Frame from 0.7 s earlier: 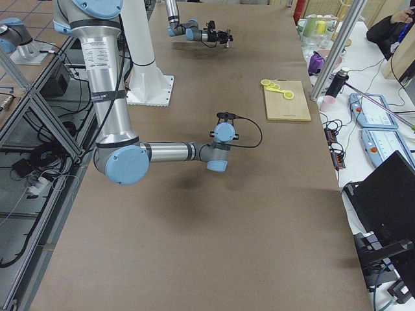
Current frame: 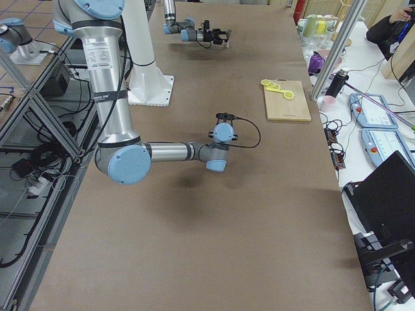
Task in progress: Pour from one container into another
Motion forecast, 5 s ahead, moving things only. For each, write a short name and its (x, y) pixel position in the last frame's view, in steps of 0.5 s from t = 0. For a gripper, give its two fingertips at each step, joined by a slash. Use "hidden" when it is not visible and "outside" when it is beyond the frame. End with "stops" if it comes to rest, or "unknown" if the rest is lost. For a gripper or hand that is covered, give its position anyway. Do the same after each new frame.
robot's left gripper: (227, 35)/(228, 43) (222, 32)/(222, 39) (213, 36)/(211, 42) (210, 43)/(207, 51) (216, 46)/(213, 55) (227, 43)/(225, 50) (236, 29)/(235, 36) (233, 18)/(235, 24) (230, 9)/(230, 14) (226, 5)/(225, 9) (223, 2)/(223, 7)
robot's right gripper: (218, 137)/(229, 139) (215, 135)/(231, 137) (220, 128)/(237, 129) (239, 117)/(257, 121) (267, 111)/(284, 122) (275, 128)/(285, 145) (265, 153)/(267, 172) (248, 179)/(248, 199) (246, 184)/(246, 205) stops

